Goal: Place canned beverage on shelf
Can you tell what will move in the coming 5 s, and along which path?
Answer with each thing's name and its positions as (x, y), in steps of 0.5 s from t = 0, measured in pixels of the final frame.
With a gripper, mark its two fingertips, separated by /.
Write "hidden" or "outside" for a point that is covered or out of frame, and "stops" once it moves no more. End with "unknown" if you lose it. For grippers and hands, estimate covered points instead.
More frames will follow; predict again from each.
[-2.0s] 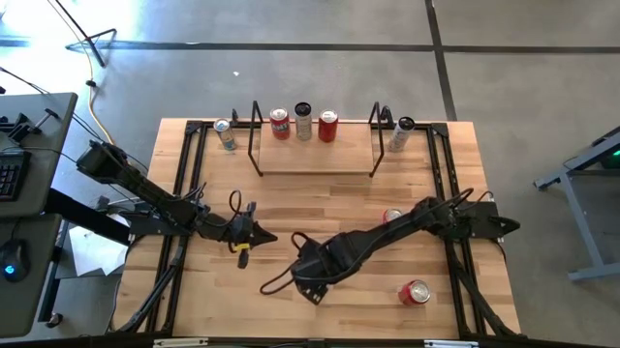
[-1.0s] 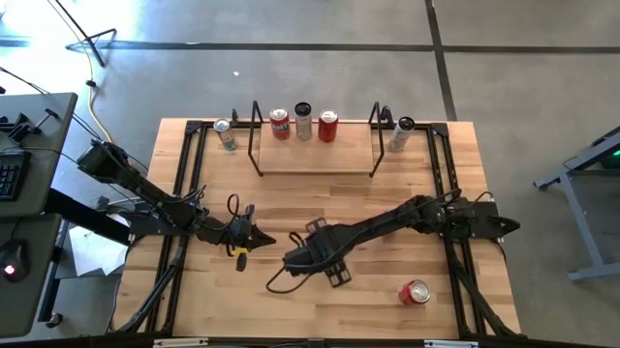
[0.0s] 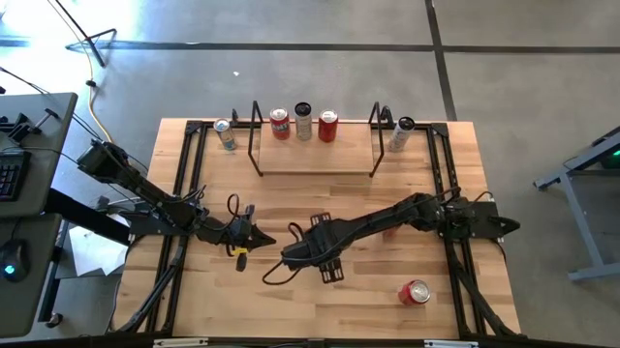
robot's right gripper: (327, 258)/(324, 240) (327, 260)/(325, 241) (326, 258)/(323, 241) (326, 260)/(324, 239) (322, 257)/(325, 236) (309, 257)/(314, 235) (320, 252)/(336, 236) (317, 249)/(334, 236) (321, 254)/(337, 240) (324, 257)/(333, 245) (330, 262)/(329, 246)

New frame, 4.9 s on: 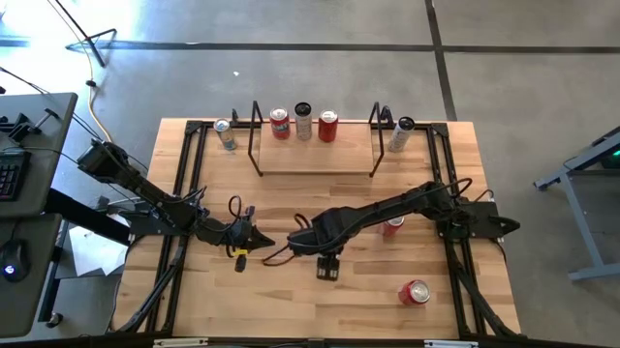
slim silver and blue can: hidden hidden (329, 252) (329, 252) (329, 252) (327, 246) (325, 245) stops
robot's left gripper: (275, 244)/(275, 244) (275, 244)/(275, 244) (275, 244)/(275, 244) (275, 244)/(275, 244) (275, 244)/(275, 244) (274, 246)/(274, 246) (274, 246)/(274, 246) (273, 248)/(273, 248) (279, 245)/(279, 245) (288, 247)/(288, 247) (288, 245)/(288, 245)
robot's right gripper: (328, 262)/(330, 247) (329, 261)/(330, 242) (324, 259)/(330, 240) (323, 250)/(333, 233) (343, 273)/(343, 271) (338, 249)/(338, 249) (337, 233)/(337, 233) (336, 238)/(336, 238) (335, 261)/(335, 261) (317, 260)/(317, 260) (332, 248)/(332, 248)

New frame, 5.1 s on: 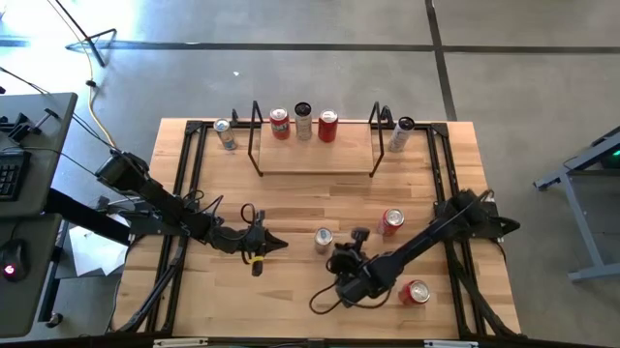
slim silver and blue can: (323, 241) (323, 241) (323, 241) (323, 241) (323, 241) (325, 241) (339, 191) (352, 145) (356, 119) (351, 109) (350, 106)
robot's left gripper: (288, 245)/(288, 245) (288, 245)/(288, 245) (288, 245)/(288, 245) (288, 245)/(288, 245) (288, 245)/(288, 245) (288, 246)/(288, 246) (288, 244)/(288, 244) (295, 240)/(295, 240) (299, 228)/(299, 228) (302, 202)/(302, 202) (300, 183)/(300, 183)
robot's right gripper: (336, 243)/(336, 243) (338, 246)/(338, 245) (324, 252)/(334, 234) (318, 246)/(329, 228) (314, 242)/(324, 226) (317, 245)/(322, 230) (336, 208)/(339, 192) (345, 148)/(346, 133) (356, 119)/(356, 105) (353, 110)/(353, 96) (346, 99)/(345, 86)

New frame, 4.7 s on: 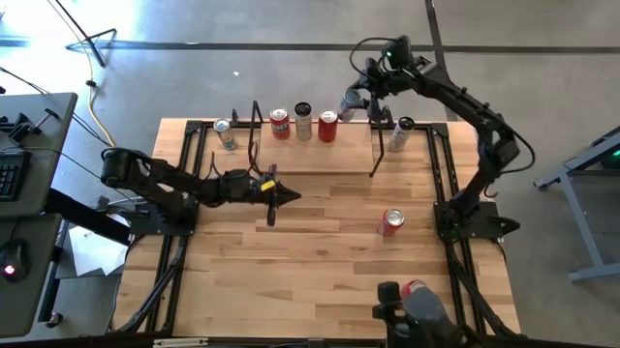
slim silver and blue can: (349, 105) (350, 106) (351, 107) (353, 107) (353, 117) (350, 124) stops
robot's left gripper: (302, 196)/(302, 196) (298, 174)/(298, 174) (297, 169)/(297, 169) stops
robot's right gripper: (348, 104)/(348, 91) (345, 98)/(344, 85) (351, 101)/(349, 89) (350, 105)/(348, 94) (349, 114)/(347, 103) (348, 120)/(345, 110) (347, 121)/(345, 111) (349, 122)/(347, 110) (348, 123)/(346, 111) (348, 123)/(346, 110) (346, 120)/(346, 105)

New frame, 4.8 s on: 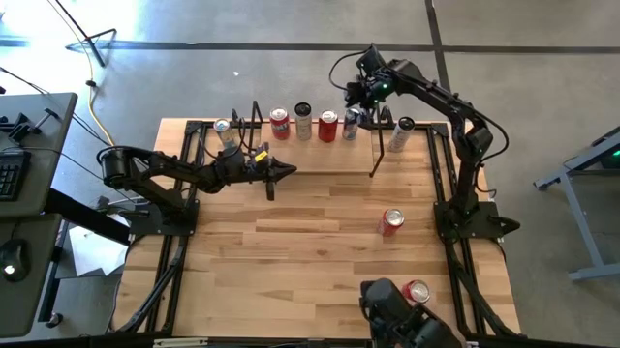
robot's left gripper: (297, 168)/(297, 168) (296, 167)/(296, 167) (291, 161)/(291, 161) (281, 158)/(281, 158) (277, 162)/(277, 162) (277, 159)/(277, 159) (278, 181)/(278, 181) (277, 184)/(277, 184) stops
robot's right gripper: (347, 123)/(346, 108) (343, 119)/(342, 105) (316, 123)/(316, 122) (299, 152)/(299, 152) (318, 171)/(318, 171) (310, 178)/(310, 178) (323, 191)/(323, 191) (358, 213)/(360, 204) (384, 221)/(388, 202) (389, 224)/(391, 206) (400, 225)/(399, 207)

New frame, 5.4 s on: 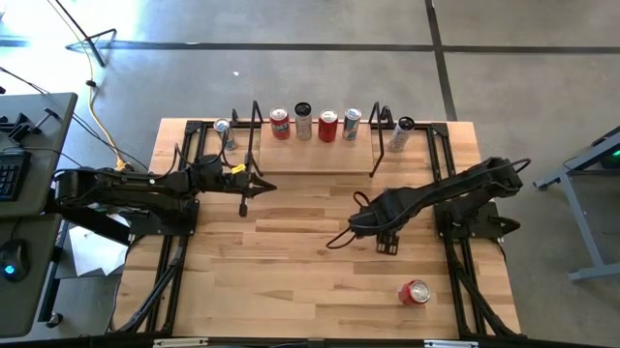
red soda can: hidden hidden hidden hidden (376, 221) (373, 222) (368, 222) (364, 222) (359, 222) (355, 221) (347, 219)
robot's left gripper: (277, 188)/(277, 188) (277, 195)/(277, 195) (277, 199)/(277, 199) stops
robot's right gripper: (387, 235)/(390, 217) (383, 231)/(390, 214) (401, 234)/(404, 215) (408, 230)/(409, 229) (374, 241)/(374, 240) (402, 232)/(402, 232) (371, 237)/(371, 237) (385, 219)/(385, 219) (355, 239)/(355, 239) (385, 217)/(385, 217) (350, 229)/(350, 229)

